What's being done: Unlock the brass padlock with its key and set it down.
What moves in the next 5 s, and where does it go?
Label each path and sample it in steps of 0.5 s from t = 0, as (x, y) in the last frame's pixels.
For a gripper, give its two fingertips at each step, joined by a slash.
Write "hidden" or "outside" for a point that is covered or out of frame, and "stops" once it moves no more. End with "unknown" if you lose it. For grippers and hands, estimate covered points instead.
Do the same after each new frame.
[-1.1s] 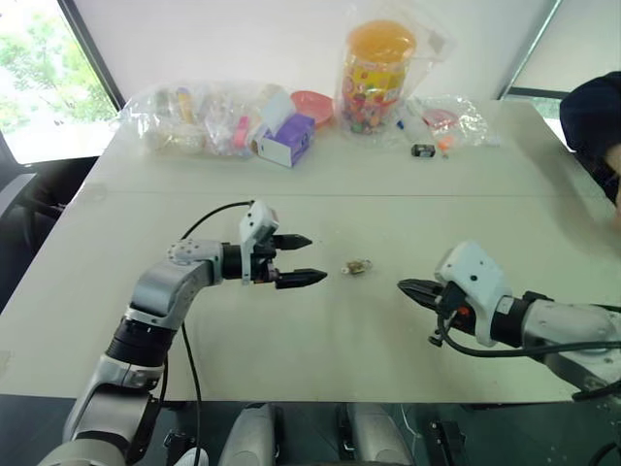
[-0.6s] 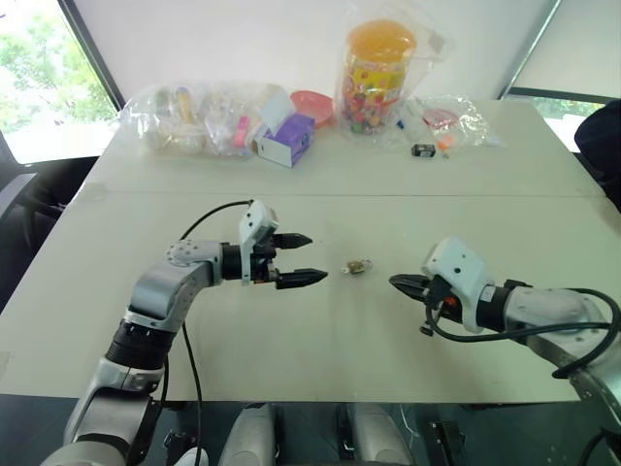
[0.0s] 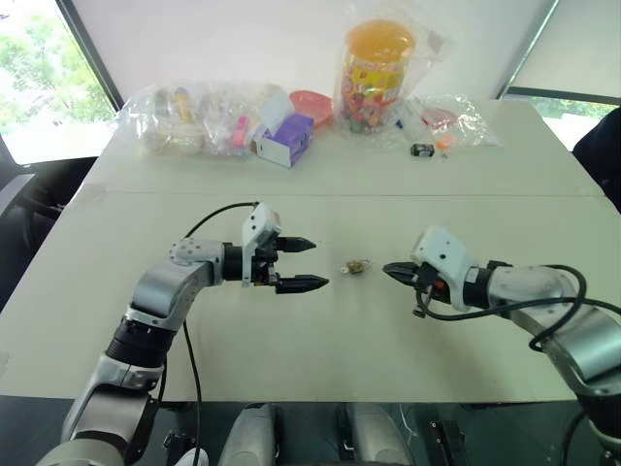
brass padlock: (358, 266) (358, 266) (359, 265) (358, 257) (357, 248) stops
small silver key: (345, 270) (345, 270) (345, 266) (342, 258) (338, 249) stops
left gripper: (316, 246)/(330, 281) (315, 245)/(328, 282) (311, 244)/(325, 281) (323, 242)/(336, 275) (339, 241)/(350, 265) (343, 249)/(345, 253) (343, 247)/(345, 251) (343, 250)/(344, 253) (343, 250)/(345, 253) stops
right gripper: (384, 266)/(382, 270) (363, 248)/(358, 279) (354, 254)/(351, 277) (351, 257)/(349, 258) (349, 256)/(347, 238) stops

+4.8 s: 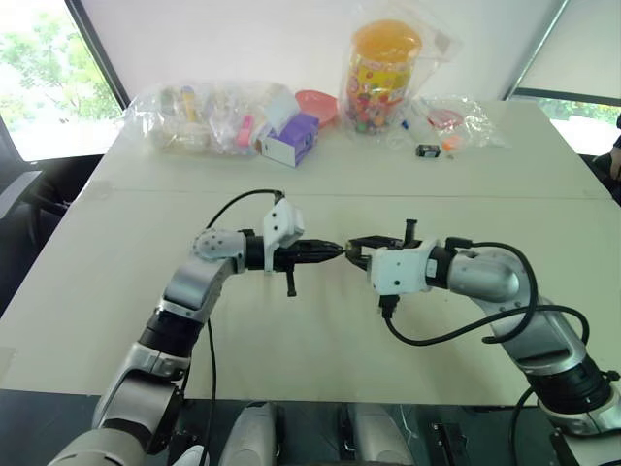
brass padlock: (357, 250) (358, 252) (359, 252) (359, 251) (359, 250) (347, 253) (344, 251) (344, 250) (359, 257) (358, 264) (358, 268)
small silver key: (340, 250) (340, 253) (341, 253) (342, 252) (342, 251) (328, 253) (326, 252) (325, 249) (343, 255) (345, 267) (346, 274)
left gripper: (343, 248)/(344, 251) (339, 242)/(344, 252) (340, 240)/(349, 254) (348, 246)/(354, 255) (354, 251)/(358, 256) (342, 253)/(345, 257) (340, 251)/(343, 256) (340, 249)/(343, 253) (355, 255)/(359, 259) (343, 257)/(354, 273) (336, 258)/(351, 281)
right gripper: (349, 258)/(348, 241) (349, 260)/(348, 242) (350, 260)/(348, 242) (351, 260)/(349, 242) (352, 261)/(349, 242) (363, 237)/(352, 257) (356, 242)/(353, 252) (357, 261)/(356, 265) (380, 282)/(378, 285) (393, 284)/(391, 288) (400, 285)/(398, 289)

